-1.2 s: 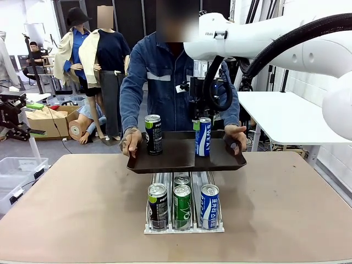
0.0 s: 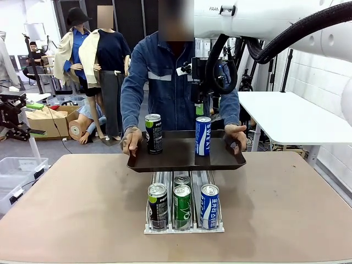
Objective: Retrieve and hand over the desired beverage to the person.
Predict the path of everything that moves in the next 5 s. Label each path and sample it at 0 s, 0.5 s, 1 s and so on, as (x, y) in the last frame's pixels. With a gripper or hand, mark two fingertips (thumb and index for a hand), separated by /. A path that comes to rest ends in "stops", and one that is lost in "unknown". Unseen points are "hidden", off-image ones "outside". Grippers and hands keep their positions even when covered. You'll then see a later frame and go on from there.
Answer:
dark brown serving tray: (186, 151) (185, 143) (184, 135) (188, 125) (212, 109) (237, 99) (261, 101) (277, 106) (281, 107) stops
black Pepsi can: (154, 134) (155, 126) (155, 118) (161, 109) (185, 96) (223, 89) (257, 94) (278, 100) (284, 102) stops
blue Pocari Sweat can: (203, 136) (202, 129) (201, 121) (203, 112) (220, 96) (241, 86) (260, 88) (274, 94) (278, 97) stops
hand on the left: (132, 149)/(134, 156) (133, 139)/(135, 147) (134, 130)/(135, 137) (142, 120)/(142, 127) (174, 107)/(174, 115) (222, 100)/(221, 106) (265, 103)/(261, 108) (284, 108)/(281, 114) (290, 111)/(287, 116) (291, 112)/(287, 117) (254, 122)/(251, 128)
hand on the right: (245, 127)/(236, 153) (241, 125)/(234, 145) (237, 124)/(232, 137) (235, 119)/(232, 127) (244, 101)/(240, 107) (241, 87)/(240, 94) (255, 87)/(253, 92) outside outside outside (262, 92)/(260, 97)
robot's right gripper: (217, 107)/(201, 113) (217, 107)/(201, 113) (217, 107)/(201, 113) (213, 98)/(196, 99) (232, 88)/(215, 85) (267, 97)/(252, 87) (281, 116)/(272, 100) (284, 128)/(279, 111) (284, 128)/(281, 110) stops

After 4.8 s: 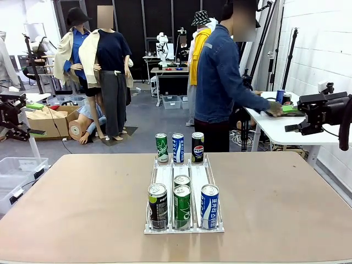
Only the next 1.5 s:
hand on the left: (282, 109)/(279, 116) (212, 141)/(208, 146) (211, 141)/(207, 145) (215, 139)/(212, 144)

